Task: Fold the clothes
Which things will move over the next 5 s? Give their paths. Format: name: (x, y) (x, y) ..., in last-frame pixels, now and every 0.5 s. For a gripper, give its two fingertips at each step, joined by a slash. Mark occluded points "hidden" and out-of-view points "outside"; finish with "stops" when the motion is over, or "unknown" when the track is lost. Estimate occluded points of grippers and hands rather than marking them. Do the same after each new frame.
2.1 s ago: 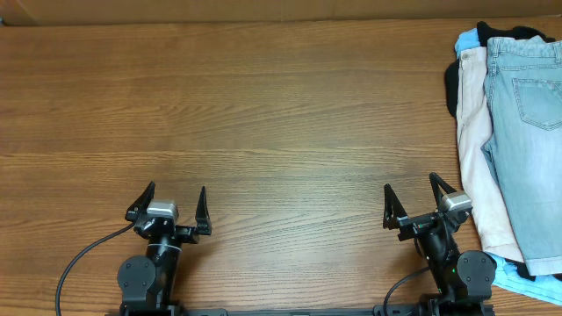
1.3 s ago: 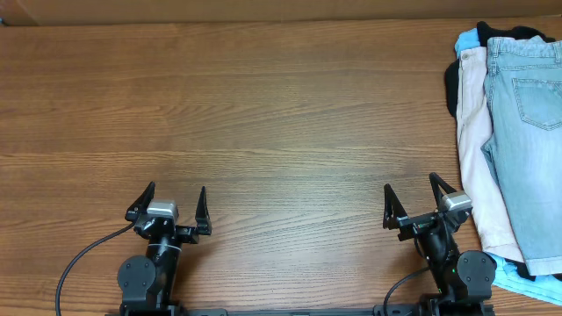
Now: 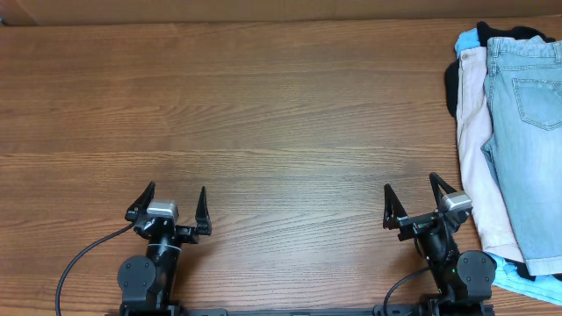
robot's left gripper: (156, 183)/(203, 188) (157, 180)/(205, 187) (123, 177)/(186, 188) (104, 129)/(173, 141) (141, 107)/(192, 114) (154, 115)/(200, 117) (154, 116)/(200, 117) (155, 114)/(200, 116) (155, 112)/(200, 114) (155, 107)/(200, 109) (155, 106)/(200, 108)
robot's right gripper: (386, 186)/(430, 175) (393, 182)/(441, 166) (438, 173)/(506, 159) (454, 101)/(527, 88) (421, 56)/(478, 45) (540, 36)/outside outside outside outside outside outside

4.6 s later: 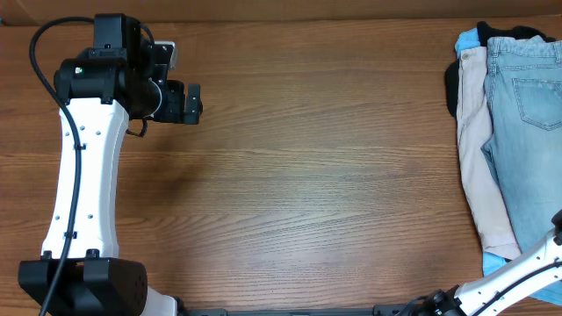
light blue denim shorts: (530, 147) (529, 142) (490, 140) (410, 145) (348, 154) (348, 154) (348, 154) (320, 150) (282, 146) (241, 145) (240, 146)
robot's left gripper: (155, 107)/(200, 108) (157, 103)/(202, 105) (166, 99)/(210, 100) (149, 101)/(194, 101) (106, 111)/(152, 103) (176, 106)/(215, 114) (218, 122)/(246, 133) (204, 126)/(239, 137) (124, 135)/(164, 132) (109, 163)/(149, 151) (103, 110)/(146, 96)
robot's right gripper: outside outside (467, 69)/(467, 69) (272, 107)/(273, 107) (223, 153)/(248, 147) (359, 92)/(395, 107) (379, 92)/(417, 107) (383, 92)/(421, 106) (365, 124)/(401, 136) (325, 151)/(354, 155) (271, 214)/(296, 199)

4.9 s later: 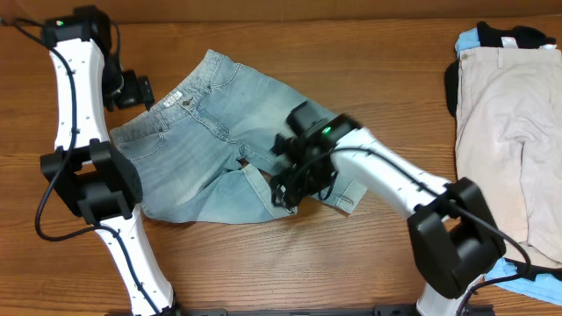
light blue denim shorts: (238, 145) (246, 150) (255, 156) (258, 158) (258, 158) (258, 158) (258, 159) (260, 163) (264, 168) (265, 176) (266, 176)
robot's left gripper: (105, 118)/(148, 106) (103, 106)/(146, 91) (104, 107)/(147, 93) (116, 104)/(159, 92) (122, 102)/(165, 91) stops
robot's right gripper: (274, 206)/(301, 191) (285, 214)/(285, 214) (337, 246)/(337, 246) (353, 229)/(365, 230) (310, 193)/(341, 192) (304, 188)/(324, 180) (301, 200)/(309, 197) (312, 220)/(312, 220) (280, 283)/(289, 276) (286, 233)/(316, 224) (302, 237)/(324, 231)

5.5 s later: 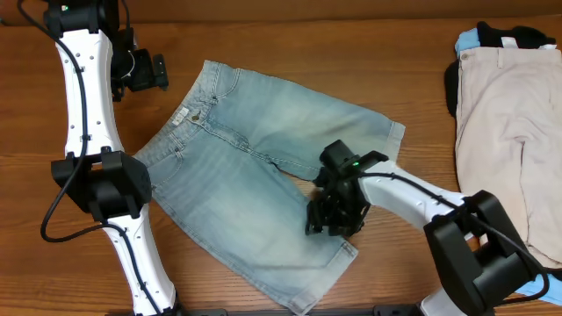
light blue denim shorts: (268, 176) (289, 163) (299, 158) stops
robot's left gripper: (124, 99)/(166, 87) (124, 99)/(167, 88) (121, 101)/(165, 92) (100, 75)/(153, 63) (118, 165)/(169, 138) (169, 200)/(198, 166) (186, 222)/(207, 190) (187, 223)/(203, 200) (190, 207)/(194, 201) (192, 206)/(192, 206) (192, 206)/(192, 206)
robot's right gripper: (310, 233)/(332, 233) (349, 179)/(369, 188) (376, 128)/(397, 137) (406, 113)/(437, 124) (434, 179)/(466, 205) (408, 207)/(441, 242) (402, 213)/(433, 247) (399, 216)/(428, 250) (388, 219)/(416, 248) (377, 239)/(396, 261) (382, 253)/(384, 254)

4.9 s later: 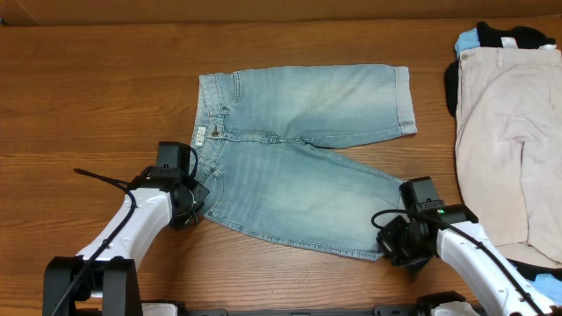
light blue denim shorts: (298, 161) (299, 148) (299, 140) (297, 140) (292, 134) (288, 127) (285, 125) (286, 126) (293, 135) (299, 144) (299, 144)
robot's left gripper: (192, 206)/(192, 206) (187, 178)/(187, 178) (177, 175)/(177, 175) (177, 174)/(177, 174) (183, 139)/(183, 138) (181, 109)/(190, 101) (163, 134)/(196, 110) (164, 145)/(201, 125) (163, 151)/(202, 135) (175, 127)/(215, 123) (193, 117)/(230, 121)
robot's right gripper: (383, 253)/(385, 255) (393, 223)/(394, 225) (434, 191)/(436, 193) (421, 163)/(424, 164) (392, 123)/(394, 124) (384, 81)/(396, 88) (370, 89)/(406, 105) (355, 117)/(385, 120) (357, 153)/(394, 162) (358, 161)/(397, 172) (361, 134)/(398, 145)

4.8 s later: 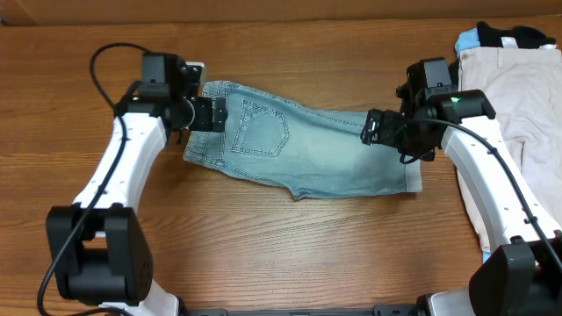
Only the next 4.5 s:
light blue denim shorts: (299, 144) (299, 144) (299, 144) (299, 144) (299, 144) (299, 144) (299, 144) (293, 143) (266, 140) (238, 137)
robot's left gripper: (188, 111)/(226, 114) (192, 116)/(229, 120) (183, 108)/(220, 116) (179, 109)/(213, 116) (182, 116)/(210, 121) (179, 116)/(211, 121) (188, 124)/(218, 130) (201, 123)/(217, 126) (197, 138)/(198, 138) (155, 92)/(156, 92)
robot's right gripper: (362, 136)/(403, 147) (373, 148)/(408, 162) (385, 155)/(420, 170) (398, 150)/(413, 157) (410, 142)/(413, 143) (403, 150)/(403, 150) (402, 154)/(402, 154) (401, 157)/(401, 157) (393, 167)/(393, 167) (377, 143)/(377, 144)

